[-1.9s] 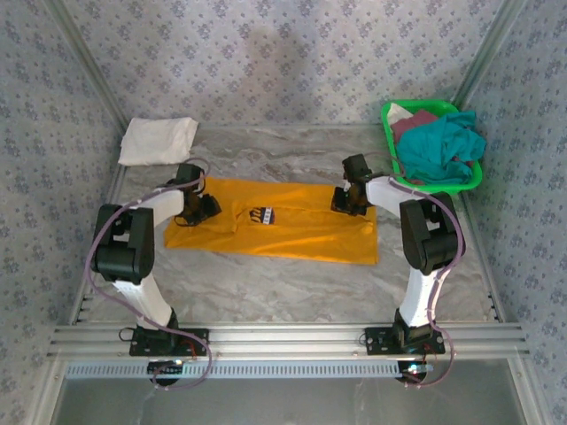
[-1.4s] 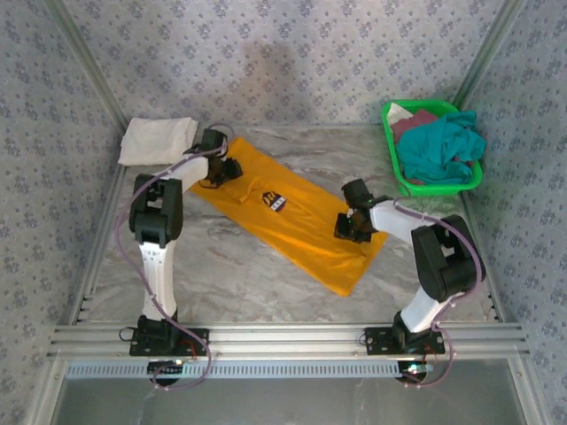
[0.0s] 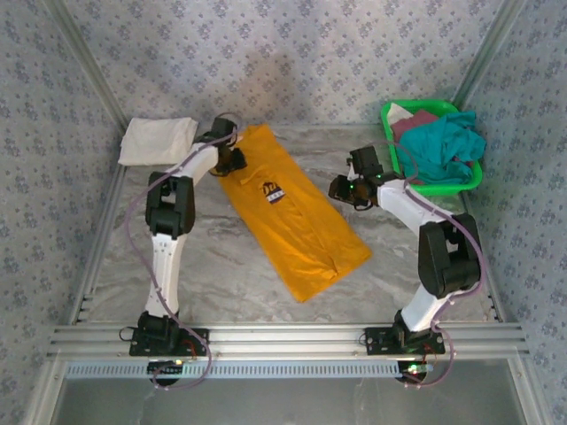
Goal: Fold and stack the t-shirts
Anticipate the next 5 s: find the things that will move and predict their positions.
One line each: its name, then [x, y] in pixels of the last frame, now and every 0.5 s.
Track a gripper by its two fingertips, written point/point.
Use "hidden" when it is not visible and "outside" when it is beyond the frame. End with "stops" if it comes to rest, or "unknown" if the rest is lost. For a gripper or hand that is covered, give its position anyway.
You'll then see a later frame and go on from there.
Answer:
orange t-shirt: [291, 215] [296, 212] [301, 209] [297, 208] [286, 209] [286, 203] [286, 198] stops
robot's left gripper: [236, 163]/[245, 160] [259, 147]/[270, 143] [254, 165]/[260, 163] [275, 189]/[277, 188] [264, 185]/[265, 185] [256, 181]/[258, 181] [260, 170]/[264, 169] [236, 156]/[249, 152] [223, 241]/[235, 236] [231, 265]/[240, 260] [233, 265]/[241, 260]
robot's right gripper: [329, 187]/[337, 189] [323, 188]/[332, 191] [320, 183]/[320, 183] [322, 190]/[322, 190] [310, 201]/[311, 201] [307, 196]/[307, 196] [313, 187]/[315, 188] [316, 164]/[327, 167] [321, 238]/[337, 239] [319, 251]/[334, 255] [316, 253]/[331, 258]

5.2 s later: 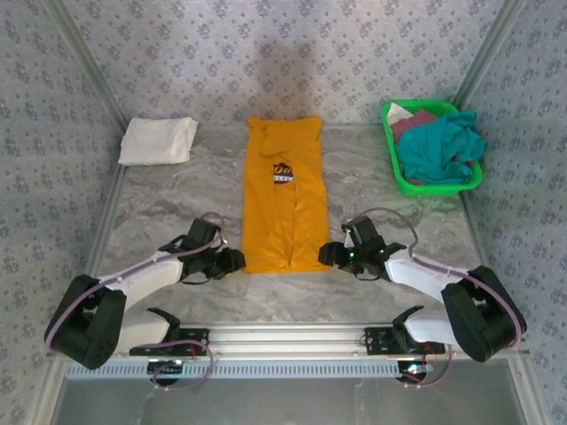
orange t-shirt: [285, 197] [285, 197] [285, 197] [285, 198] [285, 206] [284, 205] [285, 196] [285, 185] [286, 181] stops
robot's left gripper: [239, 264]/[247, 260] [244, 264]/[251, 261] [244, 264]/[248, 263] [250, 258]/[250, 258] [248, 260]/[248, 260] [242, 274]/[242, 274] [246, 224]/[246, 224] [245, 194]/[245, 194] [247, 177]/[247, 177] [233, 161]/[247, 159] [254, 180]/[263, 180]
robot's right gripper: [316, 253]/[331, 258] [314, 252]/[328, 257] [312, 258]/[320, 260] [315, 255]/[316, 255] [312, 262]/[312, 262] [320, 274]/[320, 274] [318, 230]/[318, 230] [318, 196]/[319, 196] [318, 180]/[319, 180] [319, 160]/[333, 164] [303, 183]/[305, 183]

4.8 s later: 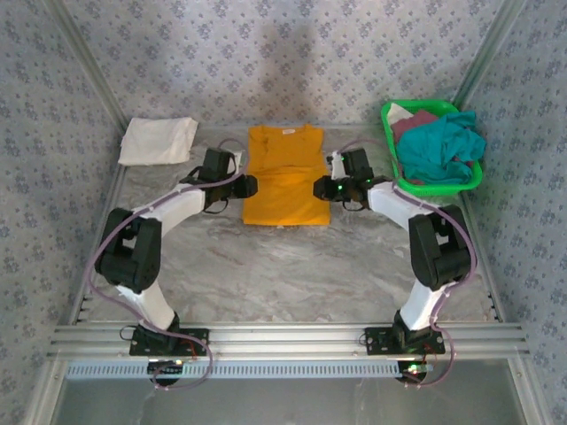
orange t-shirt: [286, 177] [286, 177] [286, 177] [285, 178] [282, 181] [279, 183] [276, 191] stops
robot's left gripper: [247, 181]/[257, 180] [258, 154]/[266, 153] [246, 151]/[255, 149] [258, 181]/[266, 178] [260, 197]/[264, 197] [256, 215]/[259, 214] [242, 231]/[248, 229] [232, 237]/[241, 233] [236, 242]/[242, 240] [237, 241]/[239, 240] [235, 238]/[235, 238]
robot's right gripper: [310, 185]/[313, 185] [304, 165]/[306, 165] [303, 162]/[305, 162] [300, 169]/[307, 171] [299, 203]/[299, 203] [304, 217]/[304, 217] [302, 234]/[303, 234] [314, 218]/[320, 219] [314, 221]/[323, 223] [307, 232]/[314, 234] [312, 231]/[312, 232]

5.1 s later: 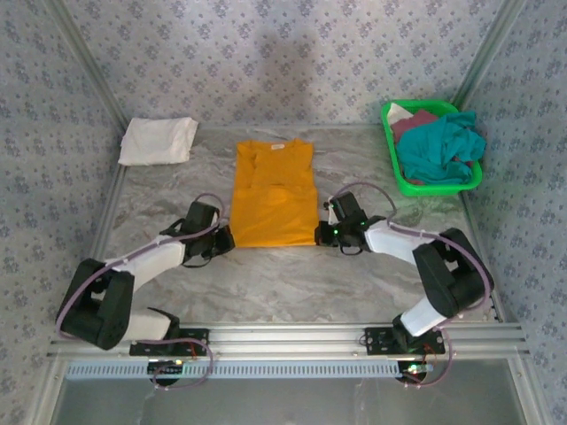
orange t-shirt: [275, 196] [278, 228] [278, 215] [277, 205] [278, 201] [279, 200] [280, 199] [280, 197] [281, 198] [281, 202] [281, 203]
robot's left gripper: [234, 239]/[234, 239] [232, 273]/[232, 273] [228, 237]/[228, 237] [227, 188]/[227, 188] [231, 175]/[231, 175] [219, 148]/[234, 144] [243, 177]/[256, 175] [242, 169]/[255, 165] [250, 206]/[260, 204] [234, 209]/[249, 204] [237, 205]/[257, 200]
robot's right gripper: [312, 233]/[312, 233] [319, 273]/[319, 273] [322, 235]/[323, 235] [320, 192]/[321, 192] [319, 176]/[319, 176] [315, 144]/[326, 146] [297, 169]/[299, 169] [296, 164]/[302, 166] [296, 201]/[301, 202] [290, 208]/[299, 209] [292, 203]/[303, 204]

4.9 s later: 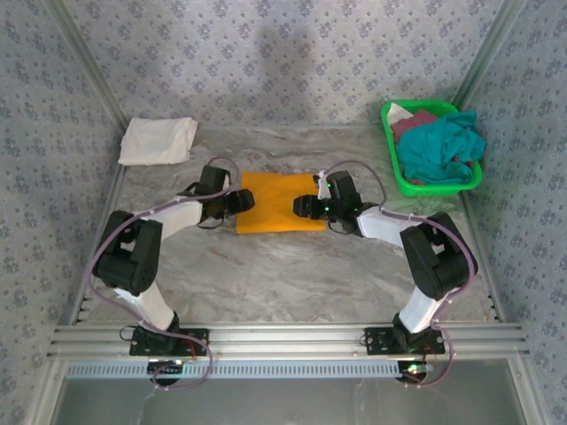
orange t-shirt: [281, 203] [281, 203] [266, 201] [252, 189] [233, 164] [215, 139] [195, 125] [175, 118] [164, 131] [163, 134] [163, 136]
robot's left gripper: [234, 203]/[253, 197] [240, 206]/[255, 203] [233, 201]/[233, 201] [220, 177]/[220, 177] [216, 142]/[216, 142] [191, 106]/[191, 106] [176, 95]/[176, 95] [153, 87]/[153, 87] [119, 112]/[127, 110] [100, 118]/[126, 111] [148, 177]/[180, 169]
robot's right gripper: [290, 201]/[301, 202] [296, 205]/[307, 206] [303, 201]/[314, 203] [308, 200]/[319, 202] [302, 191]/[317, 193] [295, 181]/[310, 185] [295, 185]/[309, 189] [294, 185]/[308, 190] [294, 184]/[308, 189] [295, 182]/[310, 187] [326, 172]/[358, 169]

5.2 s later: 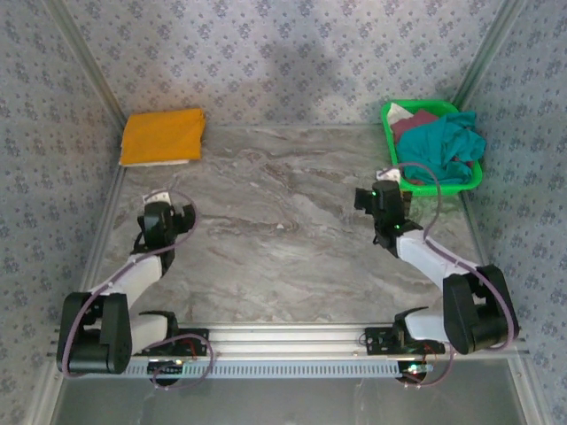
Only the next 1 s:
robot's left gripper: [154, 210]/[185, 203] [155, 203]/[187, 198] [155, 199]/[186, 194]
robot's right gripper: [363, 184]/[395, 188] [389, 201]/[420, 208] [381, 197]/[412, 199]

